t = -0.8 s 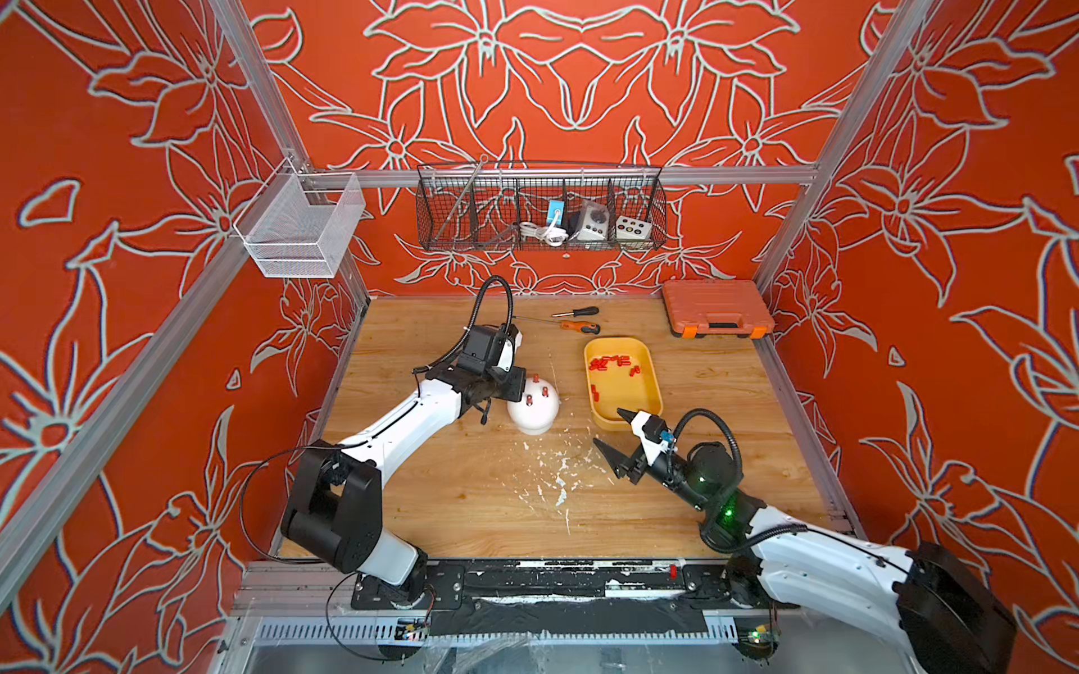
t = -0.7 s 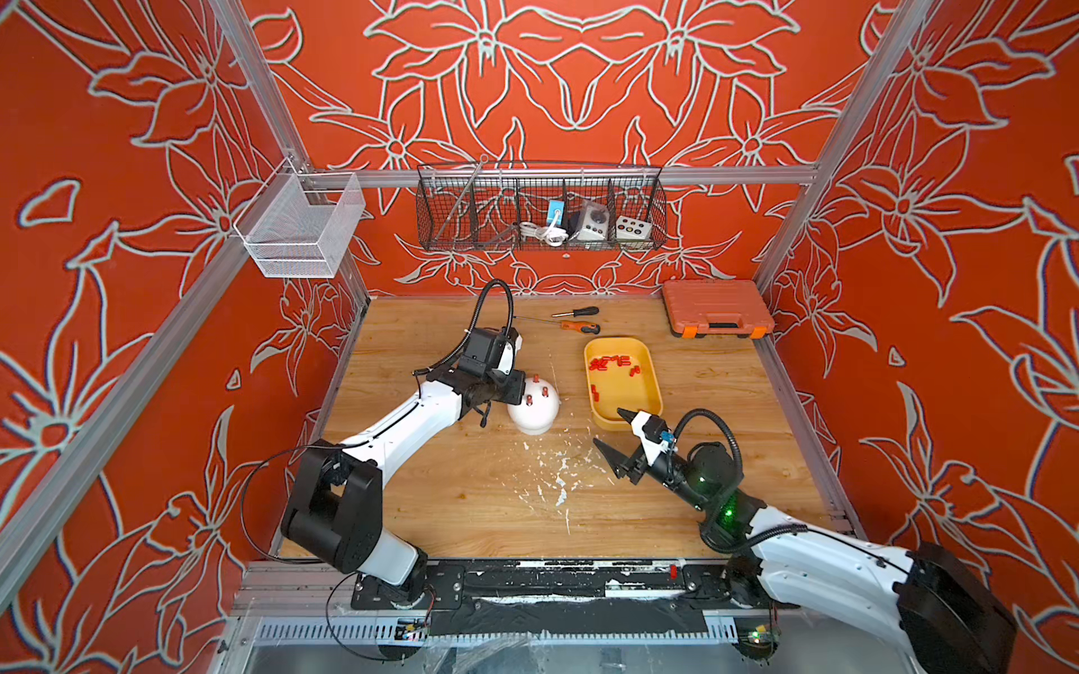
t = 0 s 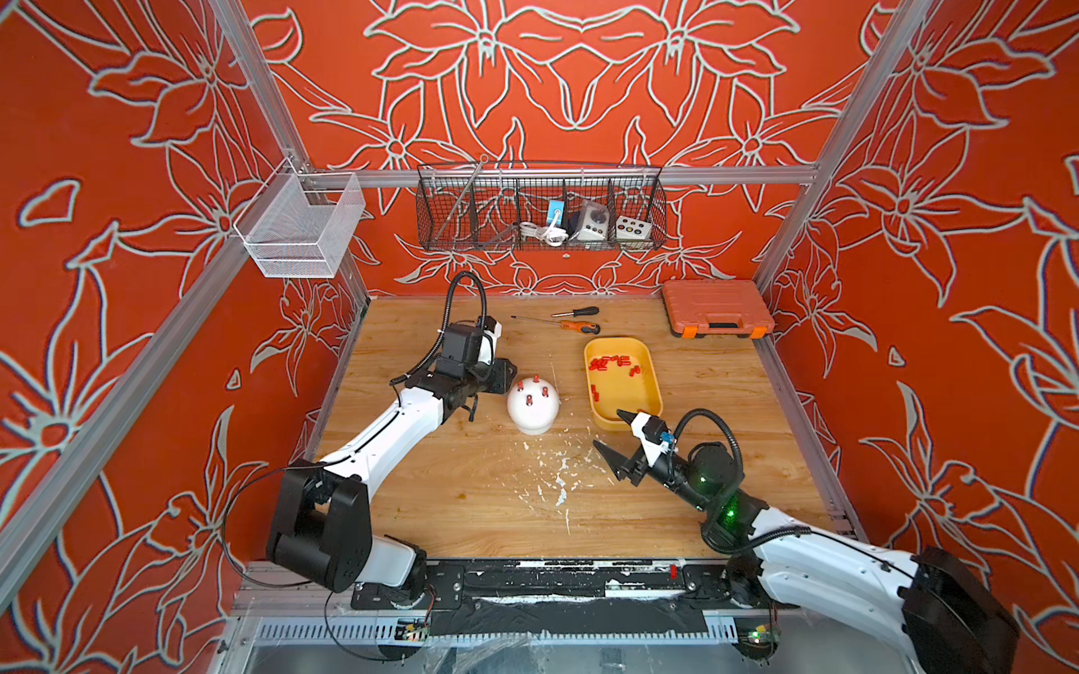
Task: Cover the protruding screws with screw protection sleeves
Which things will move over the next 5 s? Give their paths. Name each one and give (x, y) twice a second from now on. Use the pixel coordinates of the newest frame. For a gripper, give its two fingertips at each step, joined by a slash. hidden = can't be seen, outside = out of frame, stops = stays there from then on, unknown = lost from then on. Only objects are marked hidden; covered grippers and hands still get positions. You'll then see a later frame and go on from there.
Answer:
left gripper: (513, 366)/(516, 372) (518, 372)/(519, 379) (518, 376)/(519, 382) (520, 376)/(523, 382) (523, 376)/(526, 382) (525, 382)/(530, 389) (527, 387)/(534, 395) (511, 389)/(530, 399) (469, 385)/(514, 396) (411, 395)/(468, 398) (398, 407)/(457, 405)
right gripper: (593, 438)/(617, 409) (593, 440)/(617, 409) (593, 440)/(617, 409) (593, 440)/(617, 409) (593, 440)/(617, 409) (593, 439)/(616, 409) (592, 438)/(616, 408) (599, 430)/(626, 403) (617, 410)/(654, 390) (664, 386)/(710, 380) (694, 374)/(748, 375)

